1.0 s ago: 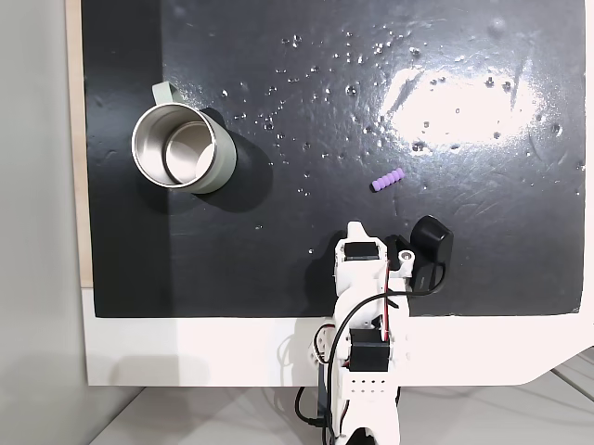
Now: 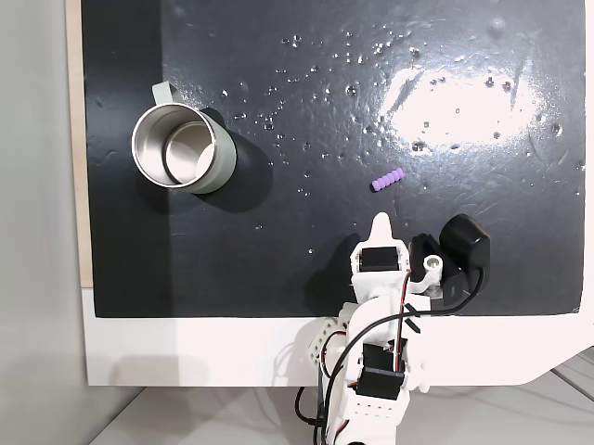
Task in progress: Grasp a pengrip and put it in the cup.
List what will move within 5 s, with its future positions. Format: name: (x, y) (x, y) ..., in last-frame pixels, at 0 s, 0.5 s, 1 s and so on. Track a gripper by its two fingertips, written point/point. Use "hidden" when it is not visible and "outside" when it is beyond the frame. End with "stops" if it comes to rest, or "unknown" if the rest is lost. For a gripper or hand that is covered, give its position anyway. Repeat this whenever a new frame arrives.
gripper: (392, 215)/(392, 215) (401, 199)/(400, 186) (405, 191)/(402, 156) (406, 186)/(401, 154) (397, 184)/(392, 165) (397, 181)/(397, 180) (356, 159)/(356, 157) (261, 136)/(261, 135) (189, 136)/(189, 135) (166, 138)/(160, 127) (167, 141)/(154, 114)

